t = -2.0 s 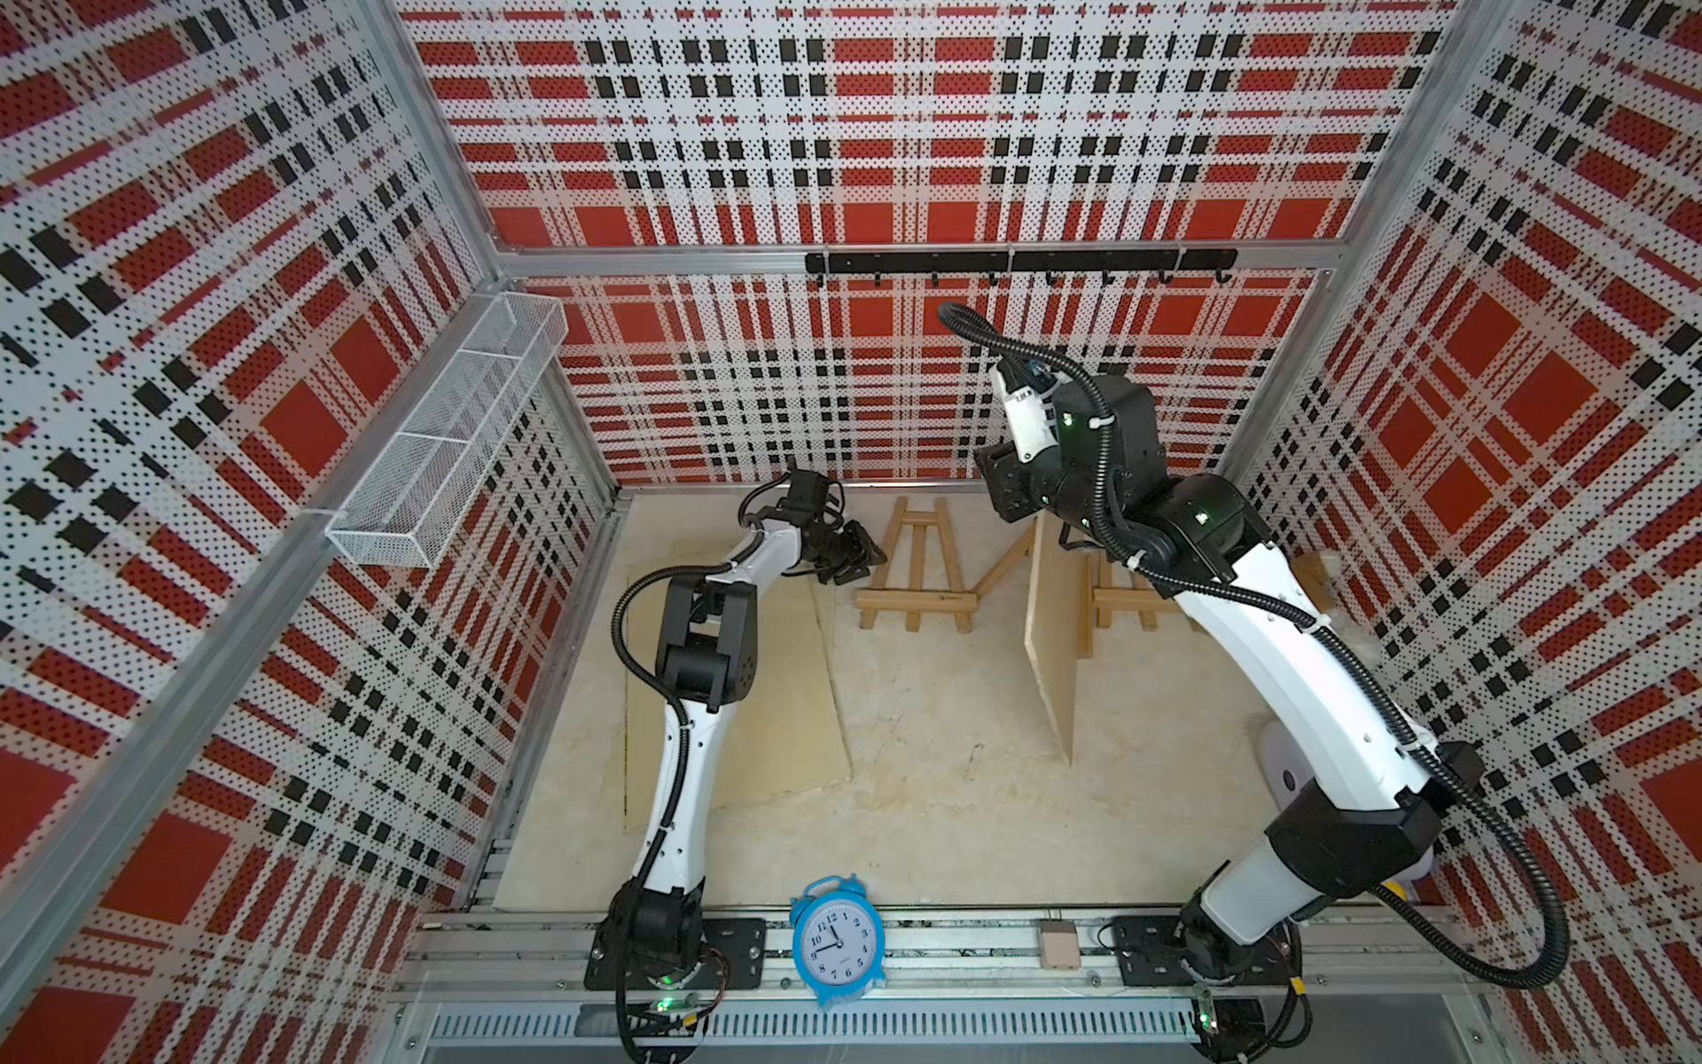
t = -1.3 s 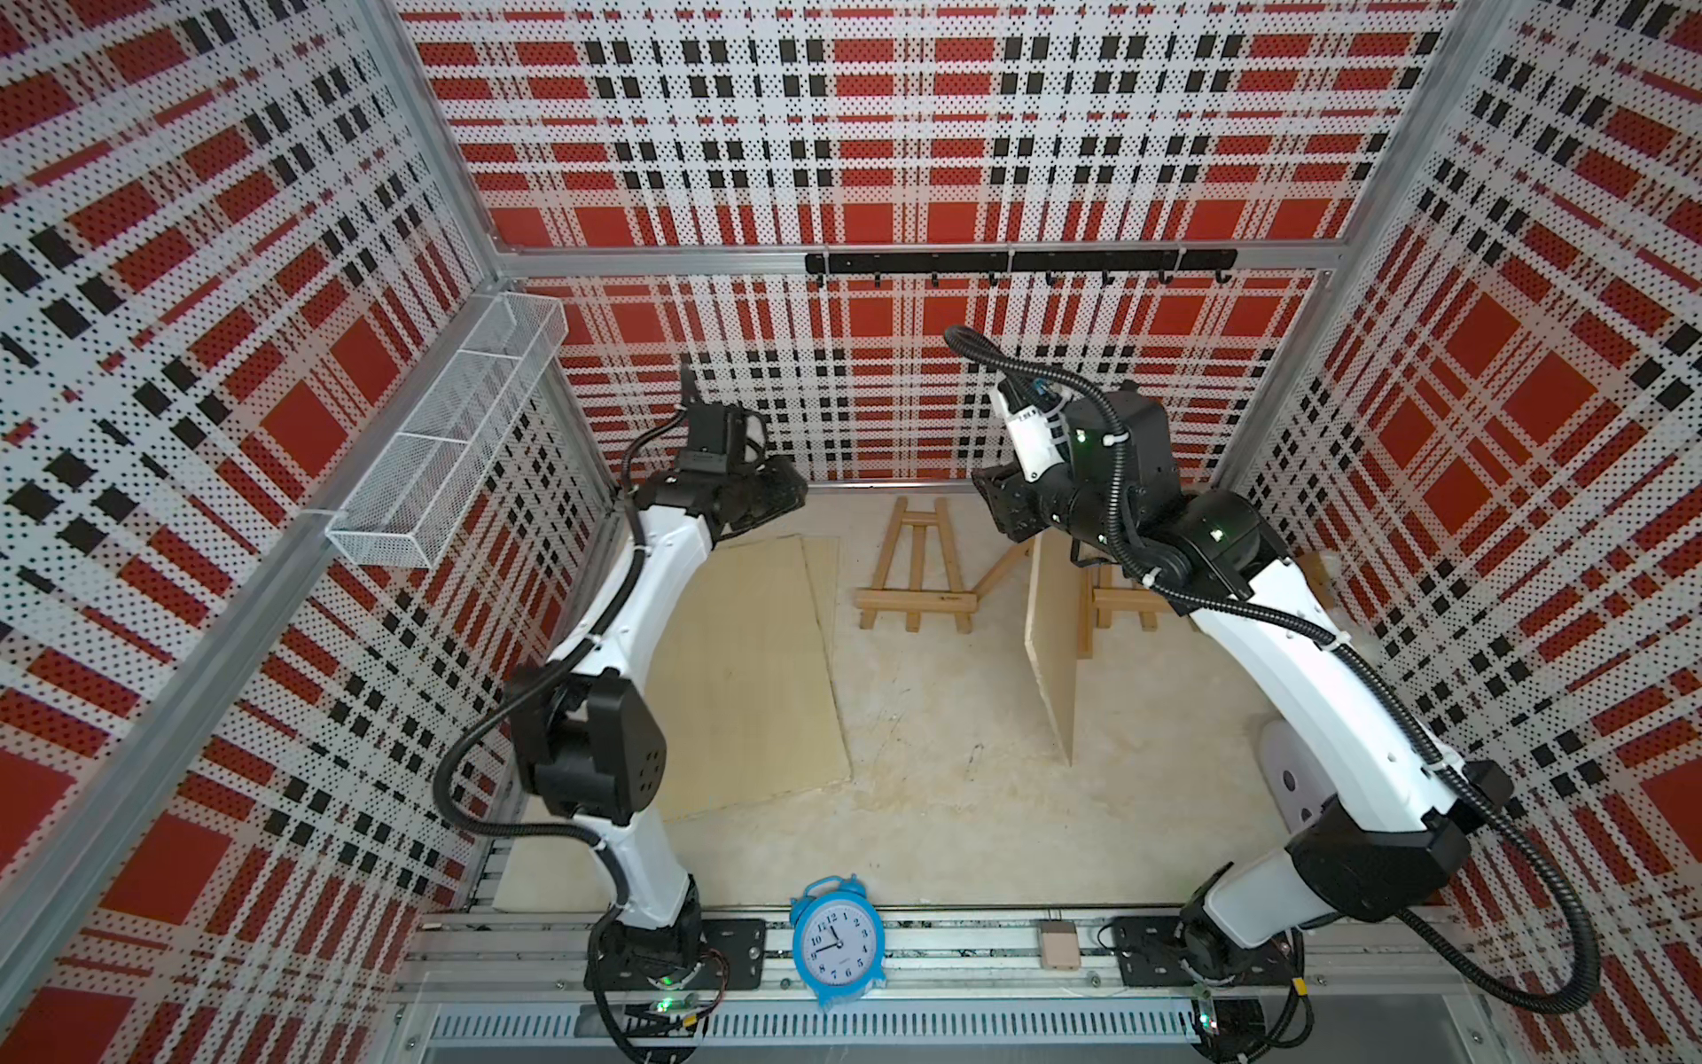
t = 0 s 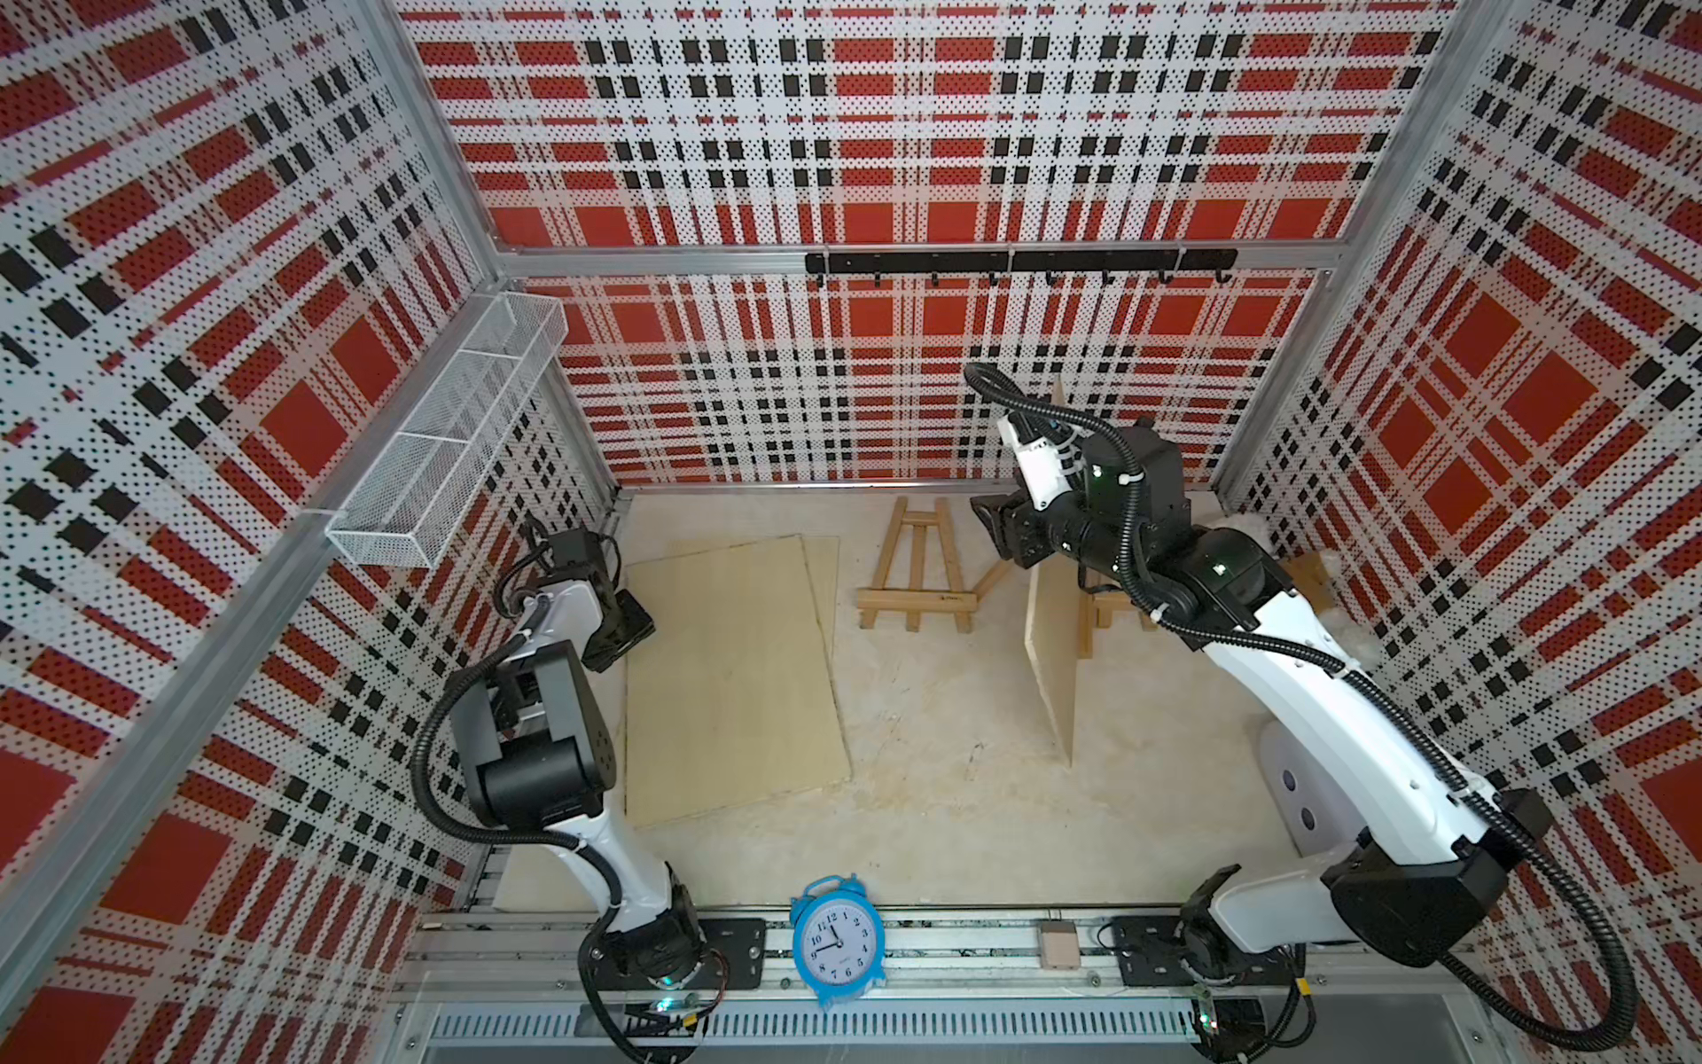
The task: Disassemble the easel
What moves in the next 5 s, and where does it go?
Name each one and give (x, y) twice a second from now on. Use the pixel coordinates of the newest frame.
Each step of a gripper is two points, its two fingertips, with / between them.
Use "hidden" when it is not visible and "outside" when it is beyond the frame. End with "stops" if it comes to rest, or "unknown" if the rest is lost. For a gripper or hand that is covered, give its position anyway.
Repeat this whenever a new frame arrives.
robot's left gripper: (611, 656)/(638, 635) (620, 643)/(644, 622) (618, 638)/(640, 617) (631, 617)/(651, 597) (652, 586)/(672, 566) (656, 576)/(677, 557) (677, 560)/(708, 545) (673, 702)/(701, 684) (617, 583)/(645, 560) (626, 509)/(665, 486) (634, 507)/(673, 485)
robot's right gripper: (974, 501)/(1017, 477) (974, 497)/(1017, 476) (969, 489)/(1012, 468) (973, 494)/(1017, 475) (975, 493)/(1019, 475) (977, 494)/(1022, 477) (961, 537)/(994, 508) (884, 734)/(890, 703) (839, 804)/(841, 770) (750, 827)/(748, 786) (737, 834)/(734, 791)

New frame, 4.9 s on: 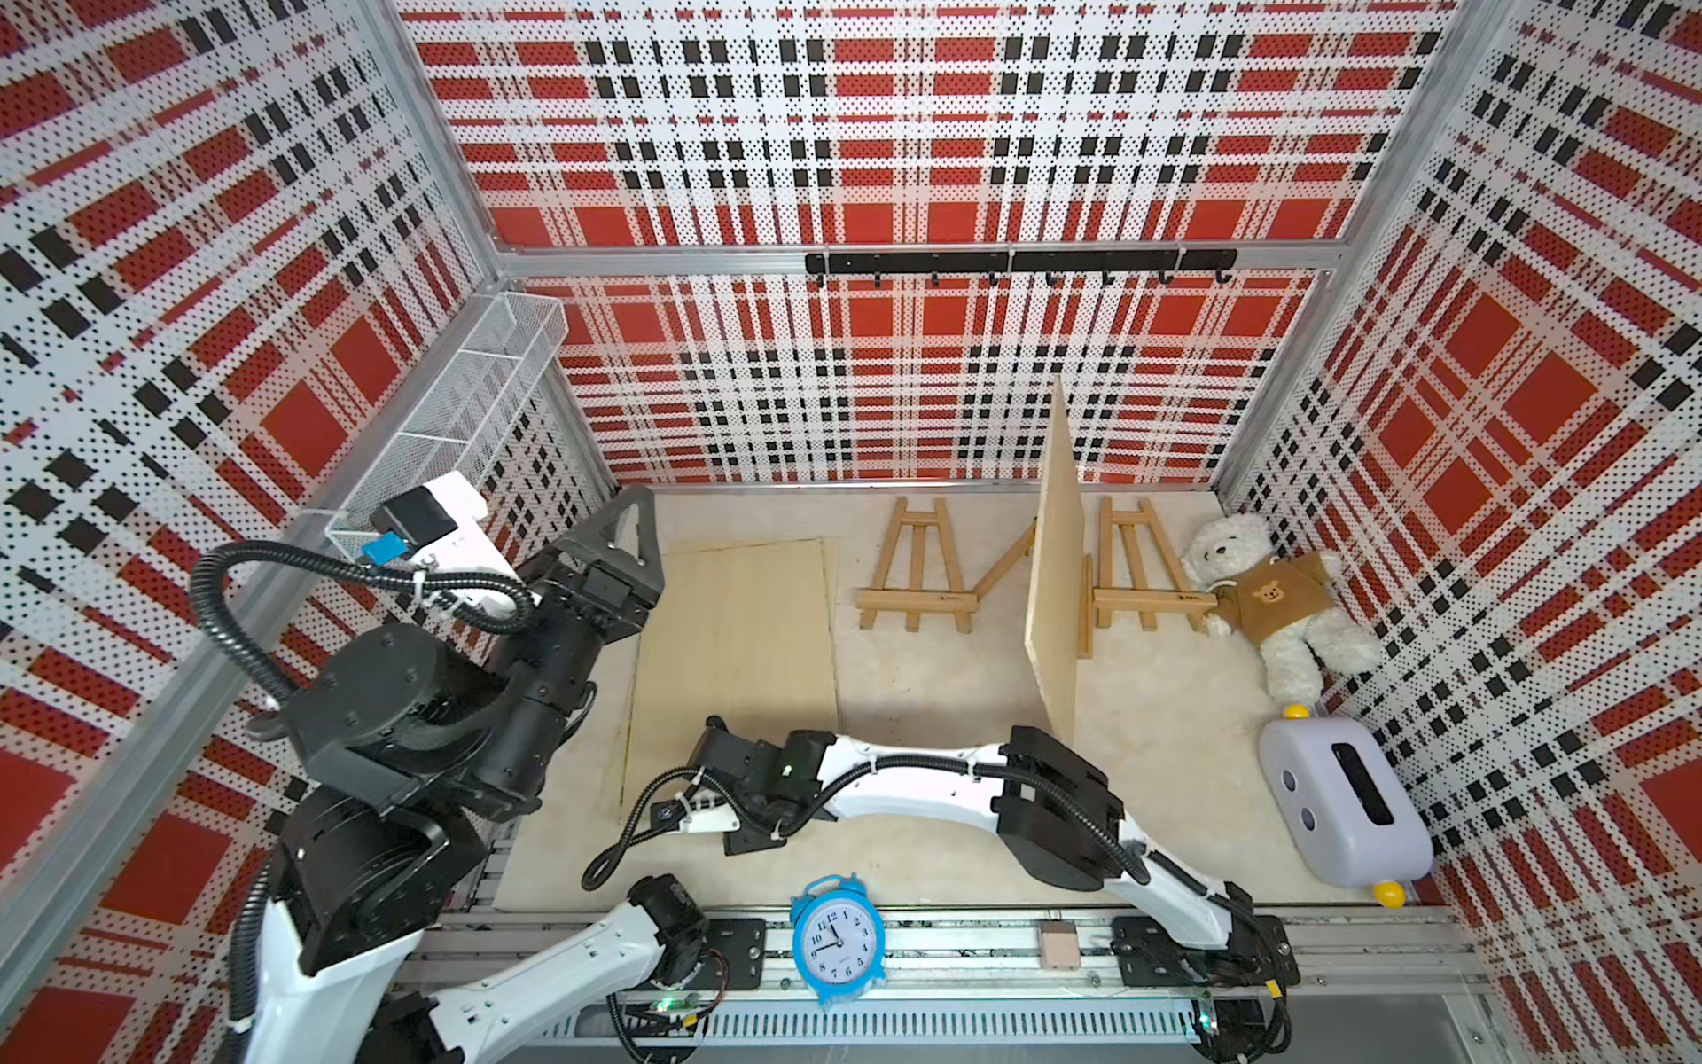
robot's left gripper: (619, 510)/(658, 487) (648, 503)/(690, 482) (626, 497)/(663, 470) (646, 493)/(678, 465) (657, 490)/(688, 463) (659, 522)/(697, 498) (639, 566)/(683, 549) (682, 641)/(722, 633) (628, 665)/(665, 649) (587, 688)/(617, 666) (589, 701)/(614, 680)
robot's right gripper: (735, 836)/(732, 793) (721, 813)/(721, 769) (711, 810)/(713, 766) (711, 807)/(714, 764) (701, 786)/(708, 742) (704, 785)/(714, 740) (774, 676)/(794, 644) (864, 678)/(876, 665) (878, 709)/(890, 697) (875, 717)/(885, 707) (855, 722)/(863, 714)

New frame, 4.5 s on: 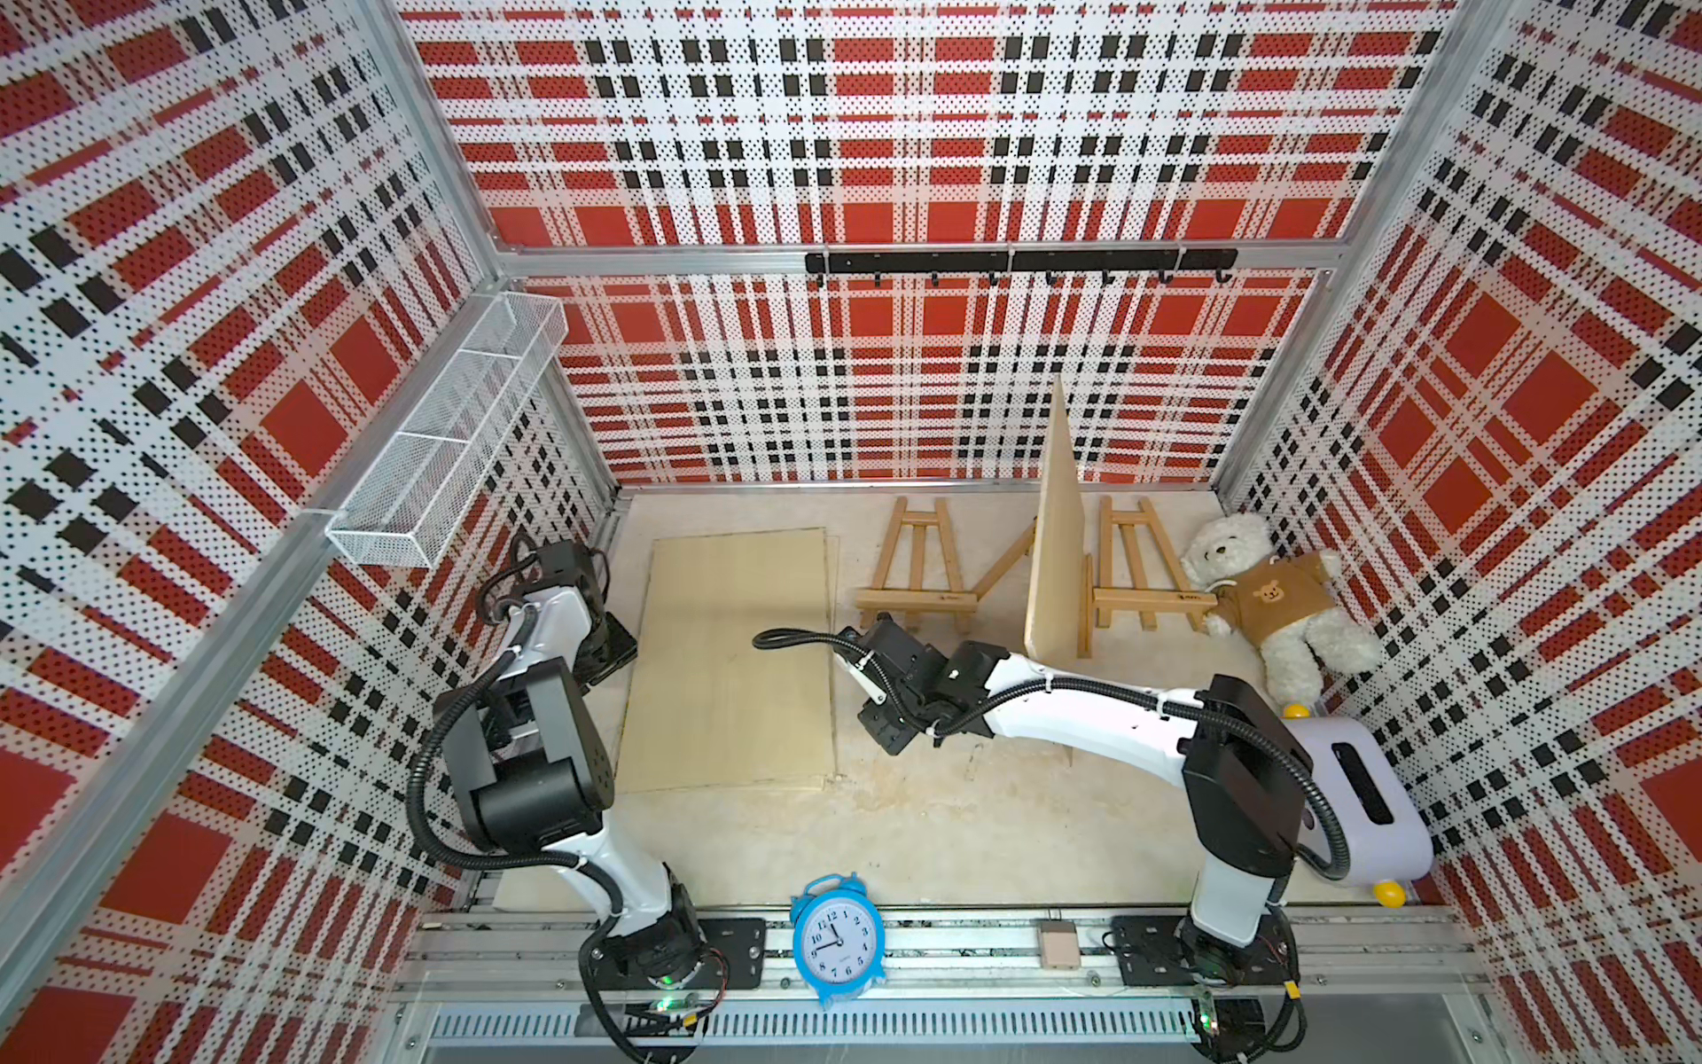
robot's left gripper: (587, 688)/(617, 667) (589, 701)/(614, 680) (590, 689)/(614, 668) (594, 685)/(618, 664) (592, 672)/(617, 651) (579, 644)/(603, 625) (580, 625)/(598, 607) (598, 597)/(615, 579) (617, 578)/(633, 561) (623, 589)/(639, 572) (629, 585)/(644, 568)
robot's right gripper: (875, 717)/(885, 707) (855, 722)/(863, 714) (840, 753)/(847, 746) (830, 767)/(837, 760) (822, 773)/(831, 764) (858, 687)/(873, 678) (856, 661)/(871, 652) (876, 646)/(890, 639) (871, 652)/(884, 645) stops

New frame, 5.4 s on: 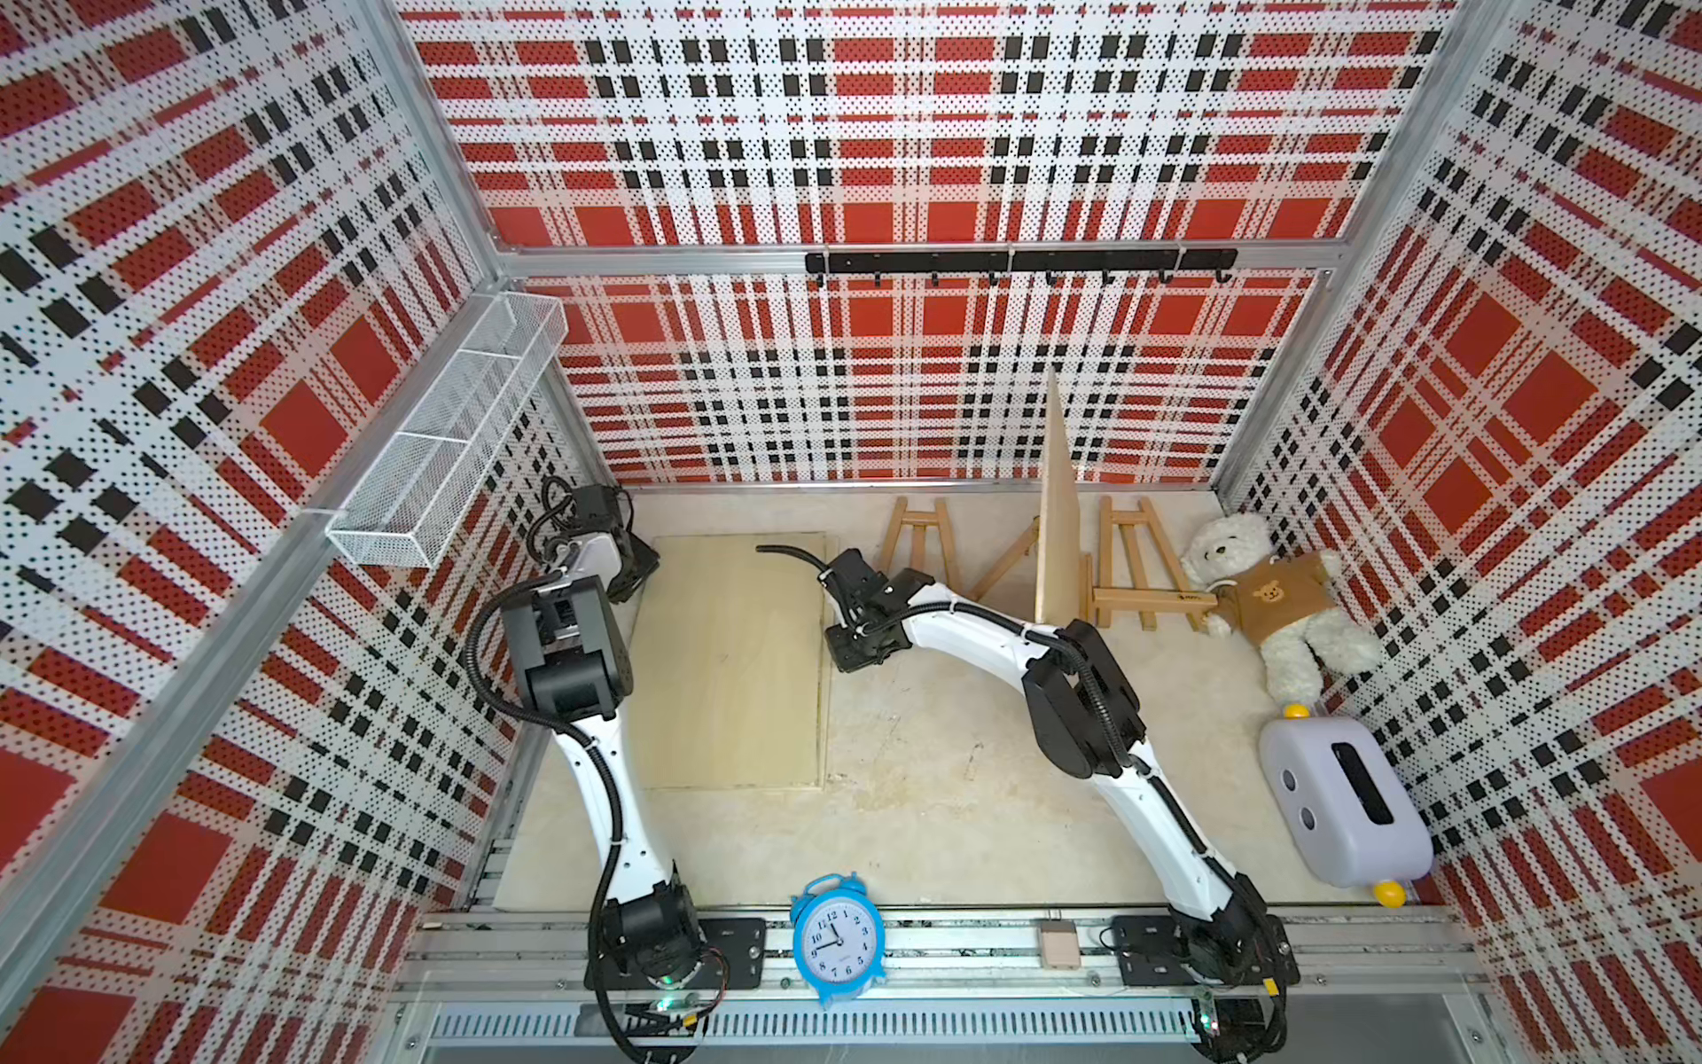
robot's left gripper: (629, 585)/(644, 568) (630, 584)/(645, 568) (632, 583)/(647, 567) (636, 582)/(651, 566) (639, 586)/(654, 570) (643, 592)/(657, 575) (645, 594)/(658, 576) (650, 594)/(664, 576) (634, 560)/(652, 541) (690, 456)/(724, 443) (925, 477)/(964, 481)
robot's right gripper: (844, 656)/(856, 652) (832, 658)/(844, 654) (832, 658)/(844, 654) (832, 658)/(844, 654) (832, 658)/(844, 654) (831, 658)/(843, 654) (831, 658)/(843, 654) (830, 653)/(843, 649) (830, 654)/(852, 646) (869, 544)/(898, 531) (1166, 506)/(1205, 508)

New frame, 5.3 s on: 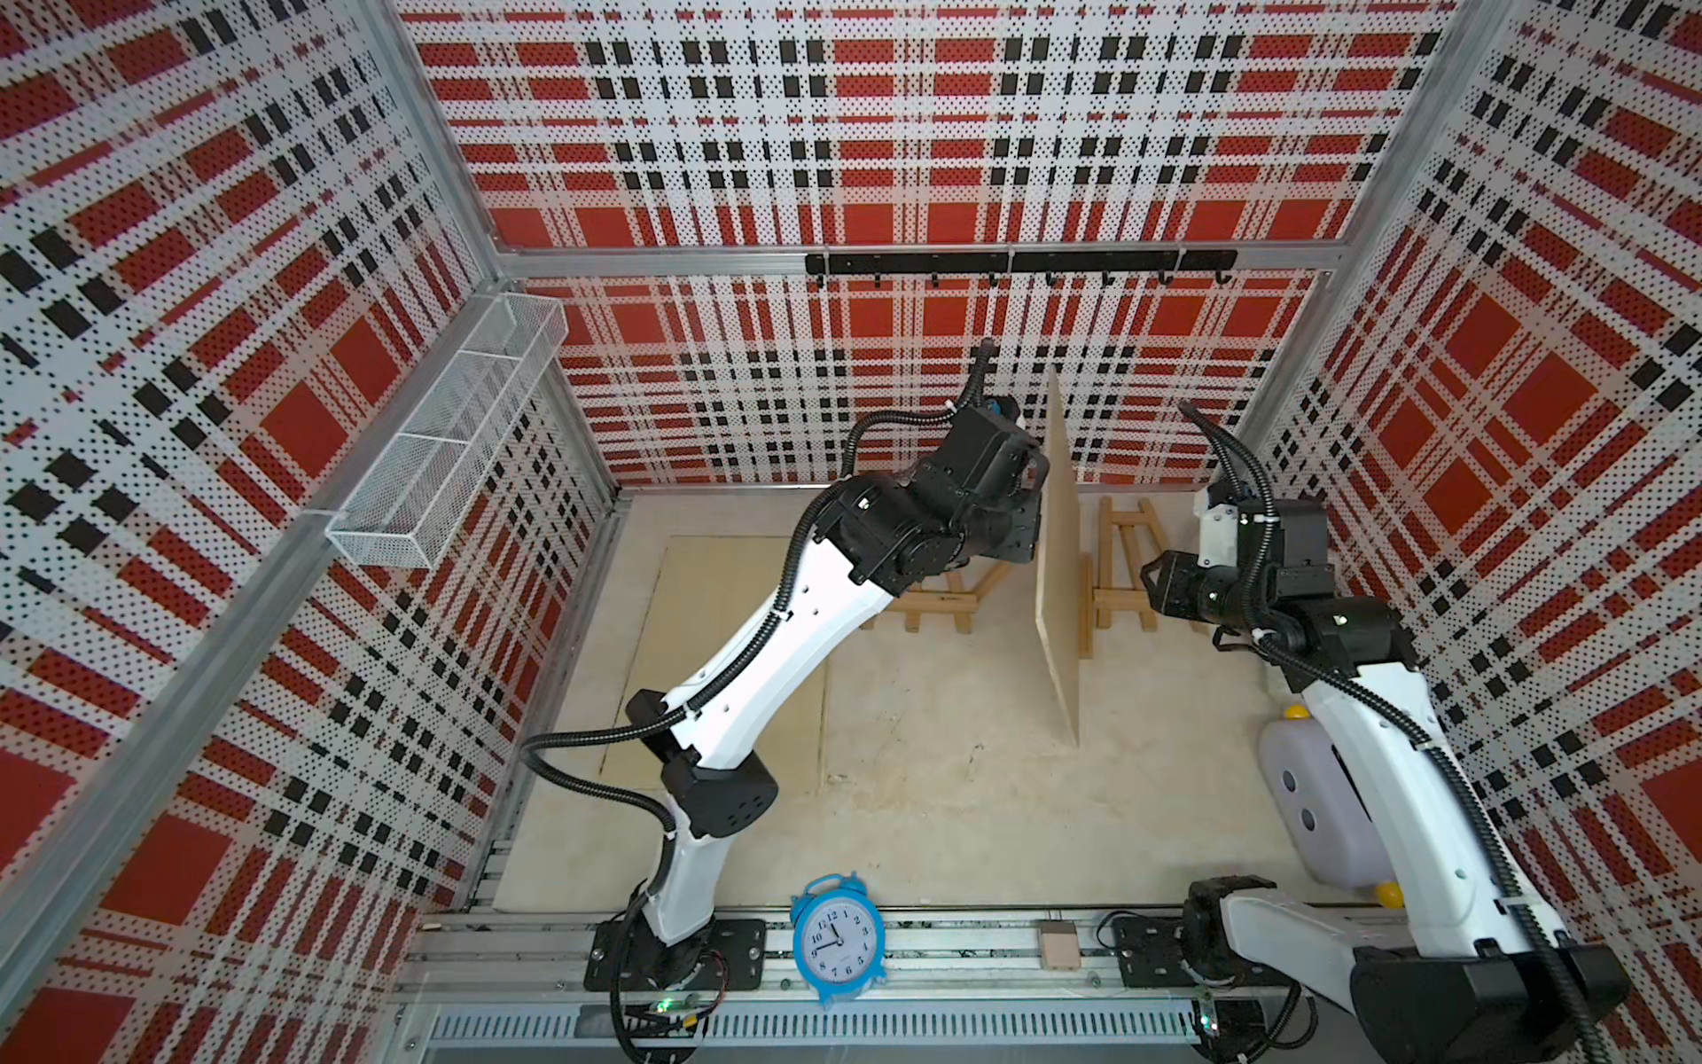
light plywood board: (1061, 569) (1061, 569) (1061, 569) (1061, 569) (1061, 583) (1061, 596) (1061, 609) (1057, 629) (1053, 648) stops
small wooden easel: (1045, 575) (1045, 575) (1045, 575) (1045, 575) (1043, 587) (1042, 599) (1040, 612) (1036, 626) (1032, 640) stops
robot's left gripper: (996, 509)/(1035, 515) (1006, 503)/(1044, 505) (1031, 485)/(1067, 488) (1037, 497)/(1068, 500) (1037, 504)/(1063, 506) (1039, 520)/(1065, 522) (1041, 518)/(1069, 521) (1030, 548)/(1059, 554) (1010, 559)/(1043, 566) (1017, 565)/(1047, 570) (1031, 570)/(1048, 572)
robot's right gripper: (1143, 570)/(1173, 576) (1109, 566)/(1135, 574) (1098, 570)/(1120, 578) (1086, 613)/(1101, 620) (1082, 620)/(1090, 624) (1083, 627)/(1091, 631) (1086, 662)/(1094, 666) (1075, 696)/(1083, 698) stops

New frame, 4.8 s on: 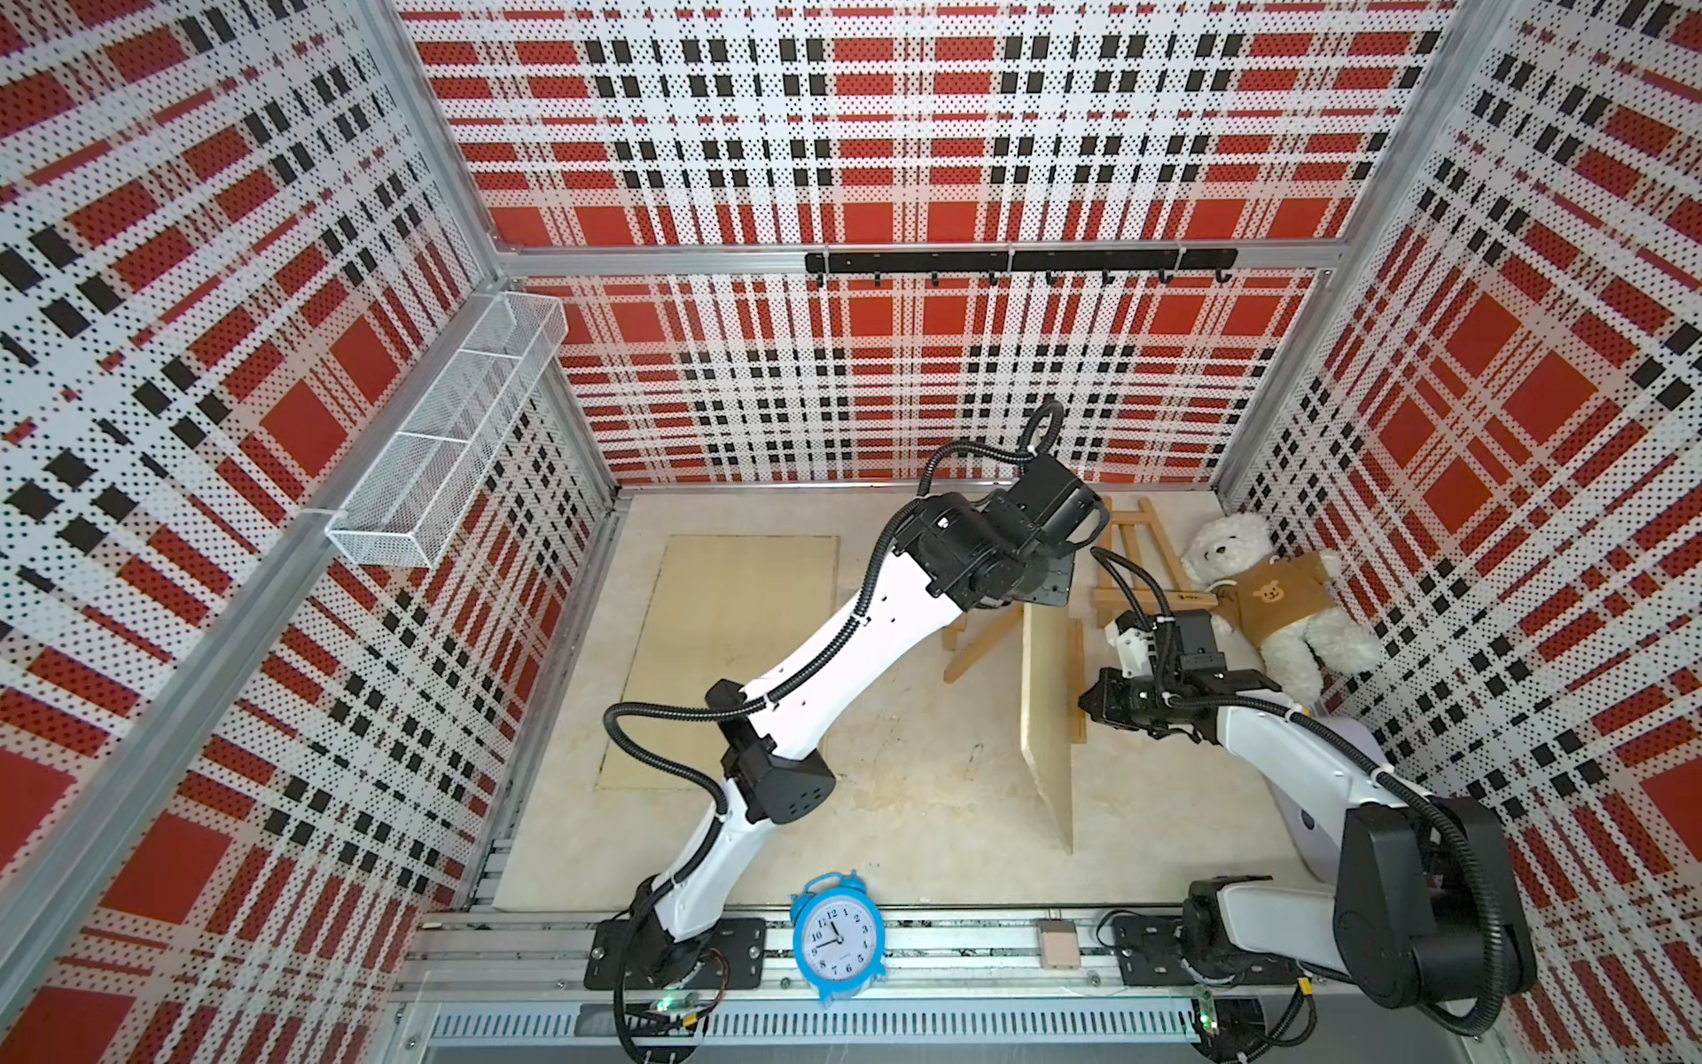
light plywood board: (1050, 660) (1037, 646) (1001, 625) (966, 603) (894, 583) (855, 548) (817, 529) (802, 501) (783, 549) (762, 616) (741, 683)
small wooden easel: (1029, 649) (1021, 646) (1014, 644) (1007, 642) (985, 638) stops
robot's left gripper: (1027, 569)/(1052, 573) (1036, 564)/(1042, 565) (1032, 567)/(1038, 568) (994, 531)/(1001, 532) (847, 535)/(853, 535) (797, 488)/(803, 487) (714, 482)/(719, 480) (695, 459)/(697, 456) (696, 481)/(697, 478) (718, 547)/(720, 544) (681, 635)/(687, 633)
robot's right gripper: (1079, 705)/(1081, 706) (1072, 699)/(1073, 699) (1064, 697)/(1068, 698) (1071, 669)/(1090, 672) (1042, 632)/(1049, 635) (981, 633)/(989, 632) (929, 610)/(936, 609) (920, 579)/(922, 580) (908, 600)/(914, 603) (903, 698)/(913, 701) (833, 709)/(836, 707)

